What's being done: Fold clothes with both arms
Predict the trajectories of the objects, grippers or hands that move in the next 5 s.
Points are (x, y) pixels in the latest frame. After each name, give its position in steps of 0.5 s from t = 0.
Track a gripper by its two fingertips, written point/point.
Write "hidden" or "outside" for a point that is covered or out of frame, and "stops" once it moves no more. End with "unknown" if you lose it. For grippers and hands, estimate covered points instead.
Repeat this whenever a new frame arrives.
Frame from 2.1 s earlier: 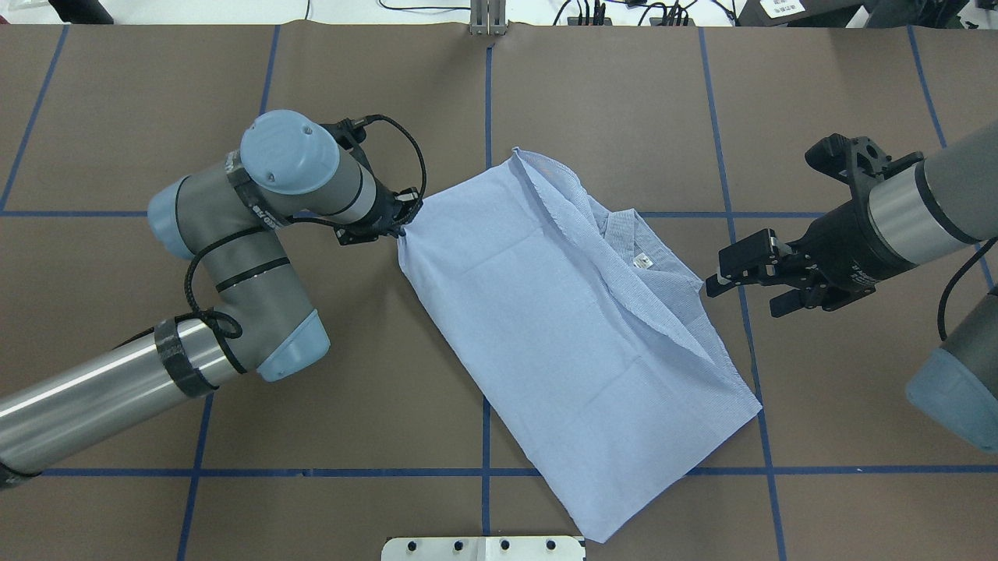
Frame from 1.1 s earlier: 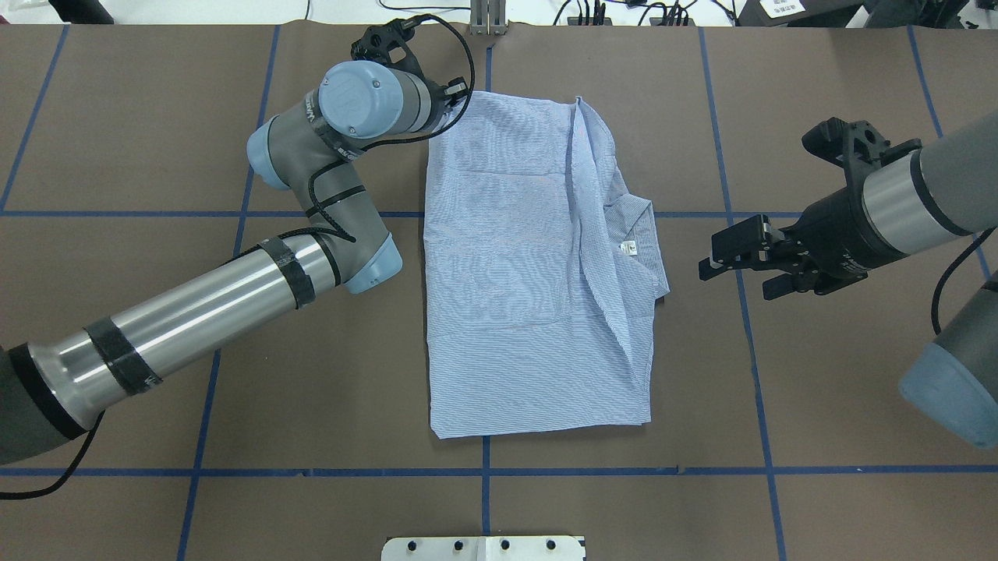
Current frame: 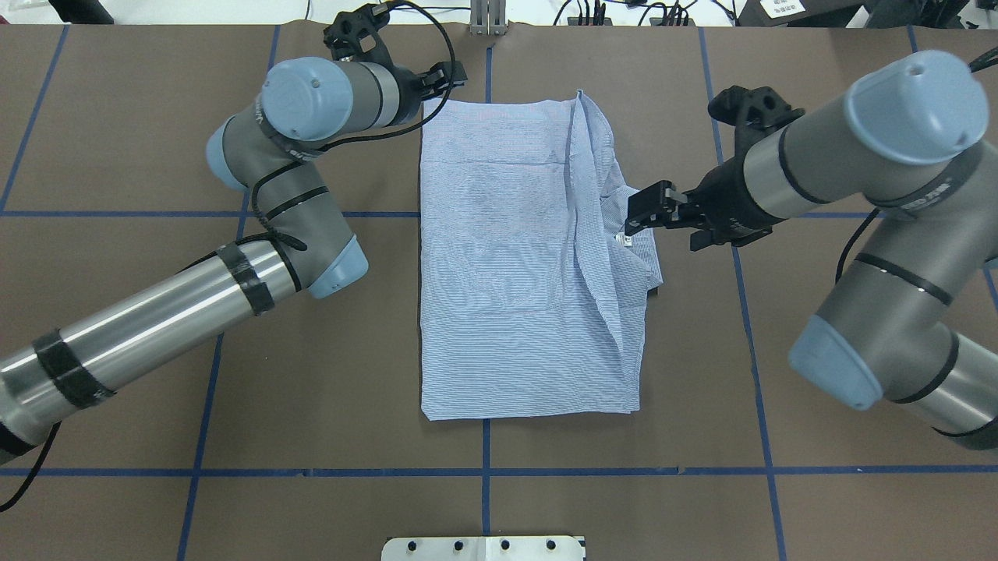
robot's left gripper: (412, 103)/(458, 81) (365, 138)/(413, 119) (358, 141)/(408, 123) (360, 141)/(410, 122) (365, 141)/(415, 122) (367, 143)/(417, 122) (371, 139)/(423, 117) (383, 130)/(437, 108) (387, 128)/(441, 105) (390, 127)/(445, 104) (394, 125)/(449, 102)
robot's right gripper: (630, 231)/(689, 245) (567, 258)/(627, 253) (564, 279)/(617, 259) (575, 285)/(625, 262) (604, 278)/(653, 253) (664, 266)/(713, 239) (655, 247)/(706, 220) (587, 200)/(635, 176) (596, 192)/(643, 168) (608, 184)/(655, 161) (630, 177)/(676, 153)

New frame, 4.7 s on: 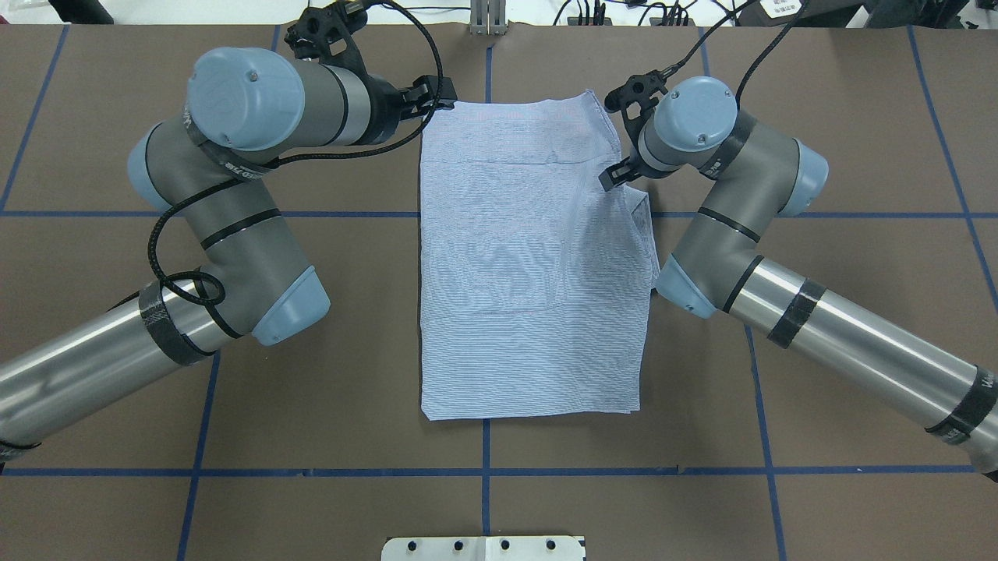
robot's left gripper: (393, 125)/(447, 103) (395, 124)/(450, 101) (394, 146)/(449, 122) (399, 260)/(452, 229) (428, 367)/(478, 334) (426, 397)/(474, 366) (420, 406)/(468, 376) (421, 412)/(468, 384) (428, 411)/(466, 387) (442, 403)/(458, 393) (452, 398)/(453, 397)
robot's right gripper: (616, 181)/(663, 158) (638, 172)/(684, 146) (640, 173)/(687, 150) (655, 207)/(706, 196) (661, 225)/(715, 228) (662, 235)/(717, 243) (659, 238)/(714, 246) (659, 238)/(714, 246) (659, 238)/(714, 246) (659, 238)/(715, 246) (647, 256)/(702, 266)

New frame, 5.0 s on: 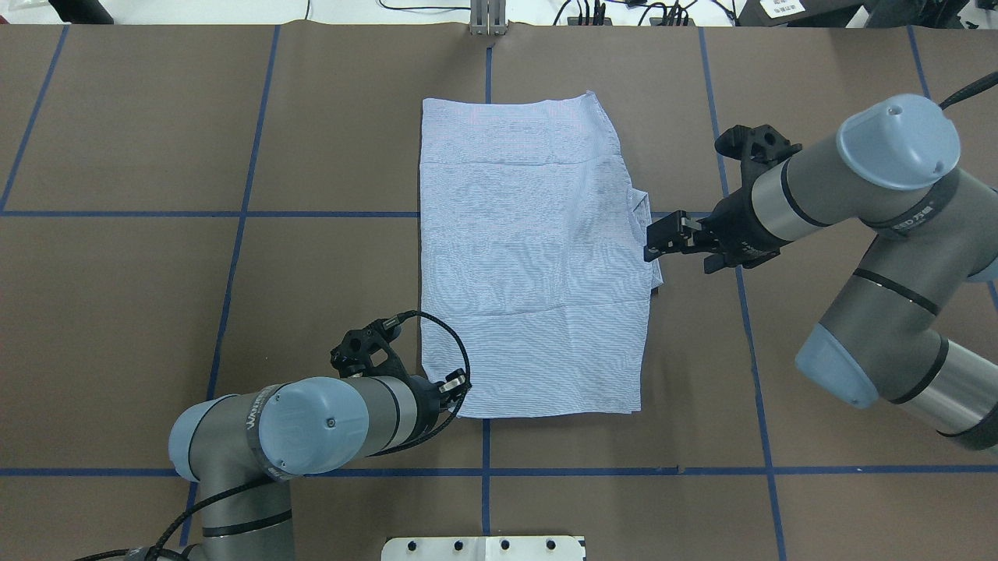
robot's right gripper: (646, 257)/(701, 268) (604, 305)/(659, 326) (575, 355)/(632, 379) (566, 385)/(624, 410) (576, 388)/(630, 419) (576, 387)/(629, 420) (575, 387)/(628, 420) (573, 386)/(625, 419) (576, 387)/(626, 417) (587, 393)/(616, 411) (590, 395)/(617, 412)

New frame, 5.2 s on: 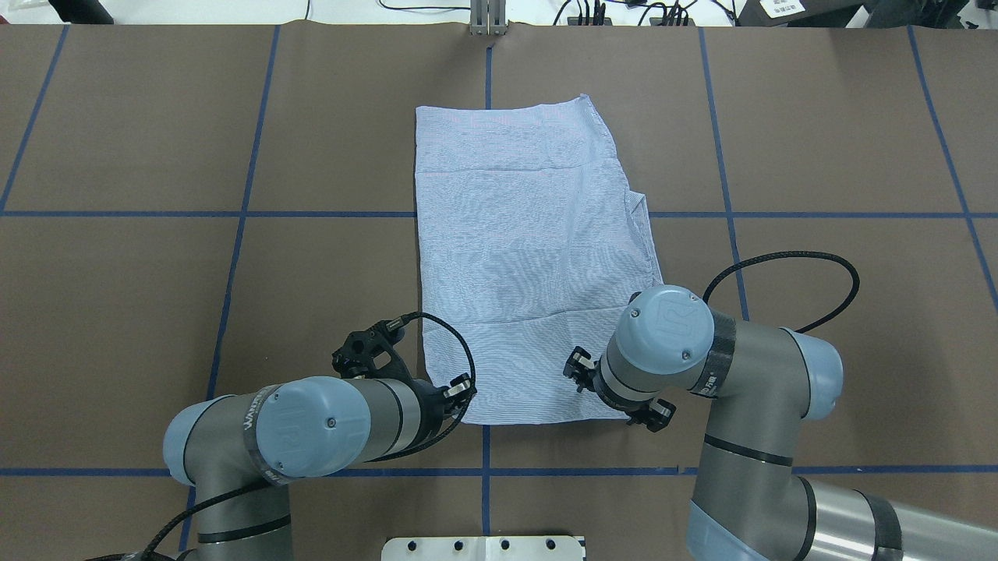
light blue striped shirt: (530, 270) (530, 270) (530, 270) (530, 270) (531, 270) (532, 270) (532, 271) (532, 274) (526, 303) (515, 353) (505, 407)
robot's left gripper: (456, 405)/(457, 404) (457, 405)/(458, 404) (457, 405)/(459, 404) (457, 405)/(458, 404) (455, 405)/(457, 404) (457, 404)/(458, 404) (458, 404)/(459, 404) (457, 405)/(458, 404) (453, 445)/(454, 444) (449, 503)/(450, 502) outside
robot's right gripper: (588, 391)/(625, 415) (587, 387)/(639, 422) (584, 404)/(636, 438) (583, 408)/(632, 441) (591, 416)/(619, 435) (596, 414)/(617, 428) (604, 415)/(604, 415) (604, 414)/(604, 415) (602, 439)/(602, 439) (604, 491)/(604, 492) outside

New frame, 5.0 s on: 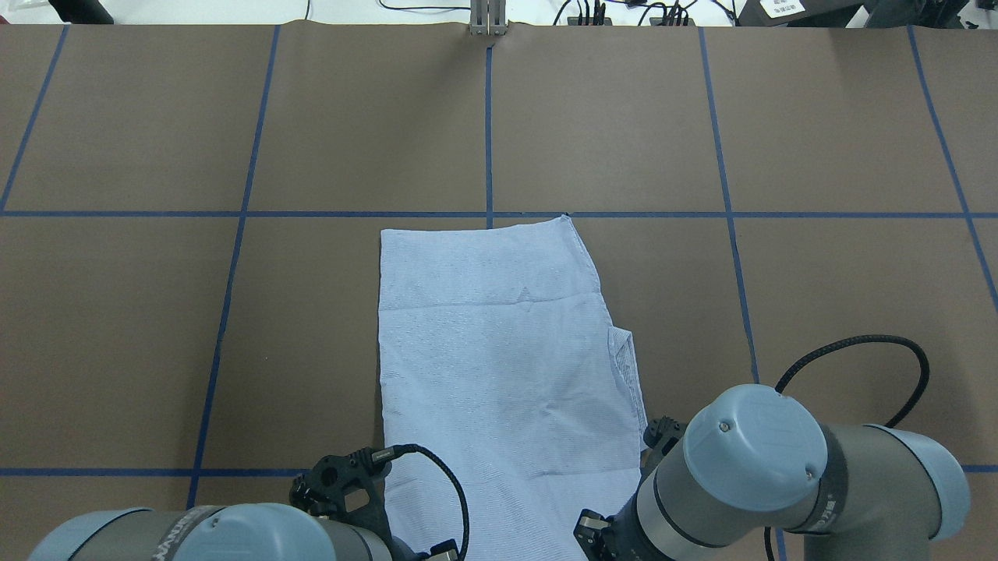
light blue striped shirt: (505, 408) (501, 419) (499, 415) (502, 377) (499, 357) (498, 337) (494, 320) (488, 305) stops
robot's left gripper: outside outside (421, 527)/(423, 526) (414, 394)/(415, 393) (401, 318)/(402, 317) (401, 295)/(402, 295) (394, 262)/(396, 262) (395, 252)/(397, 251) (394, 235)/(398, 233) (337, 178)/(374, 156) (291, 167)/(346, 138)
robot's right gripper: outside outside (592, 489)/(593, 490) (563, 395)/(564, 395) (559, 298)/(560, 298) (540, 253)/(541, 254) (530, 238)/(531, 239) (536, 233)/(537, 233) (527, 218)/(548, 233) (504, 191)/(552, 227) (491, 266)/(544, 297)

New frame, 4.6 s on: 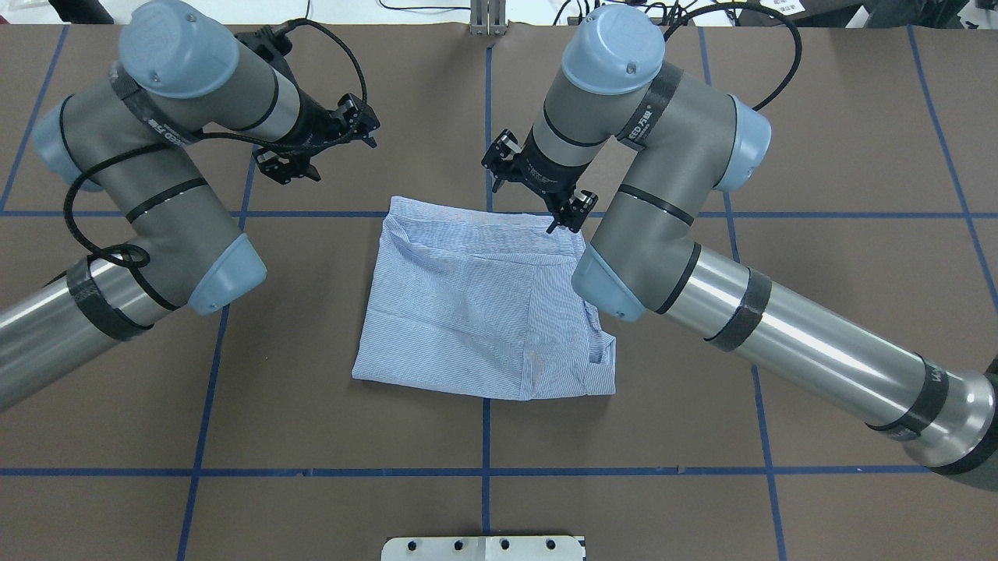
robot's left gripper: (325, 173)/(369, 147) (289, 167)/(344, 139) (287, 169)/(342, 141) (289, 169)/(344, 140) (289, 169)/(344, 141) (288, 169)/(343, 141) (289, 169)/(344, 141) (264, 166)/(323, 144) (149, 130)/(215, 129) outside/(19, 62) outside
robot's right gripper: (500, 193)/(550, 229) (491, 283)/(544, 314) (498, 339)/(555, 369) (519, 368)/(575, 395) (536, 342)/(589, 367) (548, 332)/(603, 359) (560, 314)/(616, 341) (590, 256)/(649, 281) (691, 183)/(756, 189) (827, 138)/(895, 131) outside

